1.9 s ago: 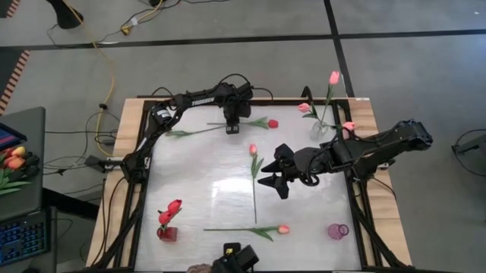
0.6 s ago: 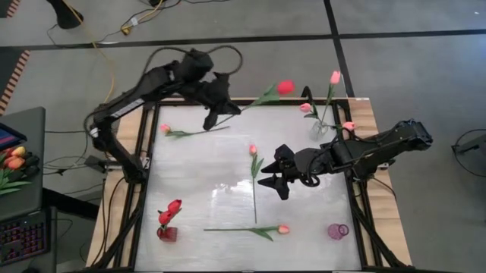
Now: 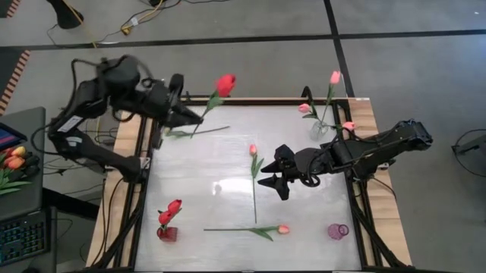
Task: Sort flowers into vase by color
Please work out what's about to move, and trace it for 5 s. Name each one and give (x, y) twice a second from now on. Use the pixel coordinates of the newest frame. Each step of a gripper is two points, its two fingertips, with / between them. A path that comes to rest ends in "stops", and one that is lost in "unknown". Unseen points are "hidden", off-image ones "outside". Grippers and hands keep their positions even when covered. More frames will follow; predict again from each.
red tulip: (214, 102) (192, 123) (149, 158) (120, 183) (130, 209) (143, 215) (151, 220) (157, 221) (162, 220) (150, 231) (160, 243)
robot's left gripper: (203, 121)/(203, 121) (200, 151)/(200, 151) (160, 185)/(160, 185) (130, 204)/(130, 204) (143, 223)/(143, 223) (152, 224)/(152, 224) (157, 227)/(157, 227) (158, 230)/(158, 230) (166, 226)/(160, 229) (154, 232)/(147, 235) (147, 204)/(141, 209)
robot's right gripper: (258, 182)/(261, 171) (258, 180)/(261, 169) (258, 181)/(261, 169) (256, 174)/(261, 163) (255, 170)/(261, 162) (255, 169)/(260, 162) (254, 160)/(259, 154) (254, 161)/(259, 154) (254, 160)/(259, 154) (254, 160)/(259, 153) (255, 167)/(259, 159)

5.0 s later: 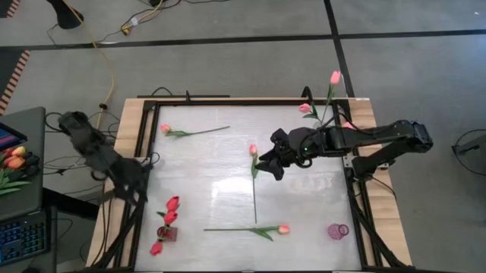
pink tulip: (254, 177) (254, 177) (254, 177) (254, 177) (254, 177) (256, 171) (258, 164) (285, 173) (315, 198) (323, 206) (323, 209)
robot's left gripper: (147, 204)/(141, 209) (164, 163)/(162, 170) (183, 151)/(182, 157) (201, 141)/(200, 145) (197, 147)/(197, 150) (194, 146)/(194, 149) (194, 144)/(194, 148) (196, 137)/(196, 140) (198, 133)/(199, 136) stops
robot's right gripper: (255, 167)/(259, 159) (248, 164)/(256, 156) (247, 179)/(258, 176) (246, 183)/(258, 180) (248, 184)/(256, 181) (251, 183)/(252, 183) (254, 168)/(254, 168) (295, 182)/(295, 182) (320, 203)/(320, 203) (327, 214)/(327, 214) (331, 217)/(331, 217)

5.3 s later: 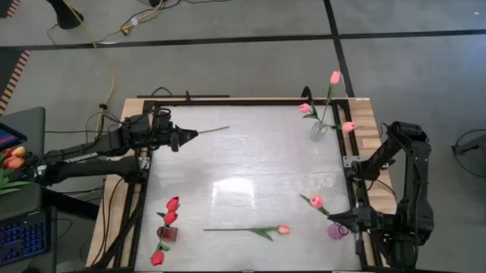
robot's left gripper: (197, 132)/(198, 134) (197, 132)/(198, 134) (197, 132)/(198, 134) (197, 132)/(198, 134) (198, 133)/(199, 135) (198, 138)/(199, 140) (199, 143)/(199, 146) (198, 148)/(198, 151) (197, 152)/(196, 156) stops
robot's right gripper: (329, 217)/(329, 217) (332, 220)/(332, 220) (330, 221)/(330, 221) (332, 225)/(332, 219) (345, 233)/(344, 221) (342, 217)/(342, 210) (313, 175)/(315, 174) (280, 174)/(281, 174) (262, 193)/(263, 193) (267, 210)/(267, 210) (285, 223)/(285, 223)

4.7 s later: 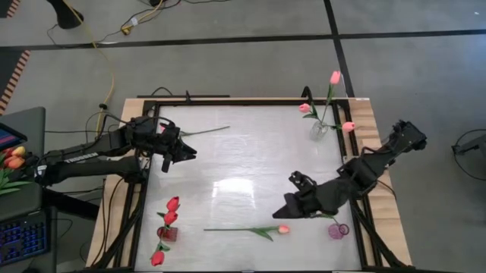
pink tulip: (323, 214) (329, 212) (333, 212) stops
pink tulip: (190, 131) (190, 131) (190, 131) (190, 131) (190, 131) (190, 131) (190, 131) (189, 131) (194, 127) (200, 122) (209, 126)
robot's left gripper: (197, 153)/(196, 157) (196, 154)/(196, 157) (189, 142)/(189, 145) (194, 135)/(194, 139) (195, 131)/(196, 137) (192, 129)/(194, 136) (193, 133)/(194, 138) (192, 136)/(192, 136) (200, 120)/(200, 120) (203, 102)/(203, 102) (217, 110)/(217, 110)
robot's right gripper: (273, 216)/(273, 216) (295, 230)/(295, 230) (306, 211)/(306, 211) (305, 213)/(304, 212) (304, 221)/(304, 220) (304, 221)/(304, 221) (305, 223)/(305, 222) (305, 223)/(305, 222) (299, 214)/(298, 214) (273, 162)/(273, 161) (250, 111)/(250, 110)

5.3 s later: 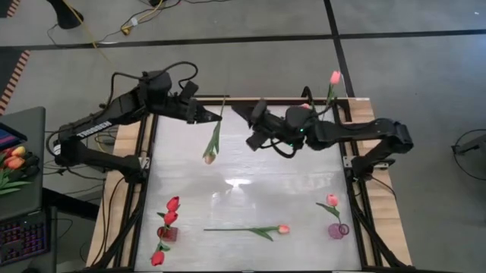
pink tulip: (216, 134) (215, 136) (214, 138) (212, 140) (215, 142) (221, 145) (227, 147) (257, 144) (315, 166) (349, 196) (356, 214)
robot's left gripper: (221, 118)/(221, 118) (221, 118)/(221, 118) (220, 123)/(220, 123) (219, 127)/(219, 127) (218, 130)/(218, 130) (219, 131)/(219, 131) (210, 123)/(211, 124) (198, 112)/(198, 115) (200, 109)/(200, 114) (204, 109)/(204, 114) (214, 111)/(216, 115)
robot's right gripper: (233, 107)/(233, 105) (227, 111)/(224, 107) (223, 114)/(221, 111) (221, 116)/(221, 115) (220, 122)/(219, 121) (219, 125)/(219, 125) (226, 128)/(226, 128) (269, 134)/(269, 134) (312, 170)/(312, 170) (342, 210)/(342, 209) (357, 217)/(356, 217)

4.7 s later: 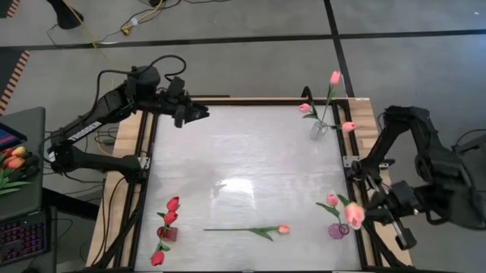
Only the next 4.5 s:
pink tulip: (356, 210) (355, 216) (351, 223) (346, 228) (344, 229) (340, 229) (337, 224) stops
robot's left gripper: (208, 110)/(209, 114) (214, 110)/(217, 114) (214, 110)/(216, 113) (213, 110)/(216, 113) (214, 111)/(216, 113) (214, 110)/(216, 113) (214, 111)/(216, 113) (213, 110)/(217, 112) (213, 109)/(217, 111) (212, 103)/(215, 106)
robot's right gripper: (351, 214)/(351, 214) (355, 220)/(354, 220) (352, 222)/(352, 222) (349, 222)/(349, 222) (348, 223)/(348, 223) (345, 226)/(344, 224) (345, 223)/(344, 221) (348, 224)/(347, 222) (351, 228)/(349, 223) (364, 239)/(357, 226)

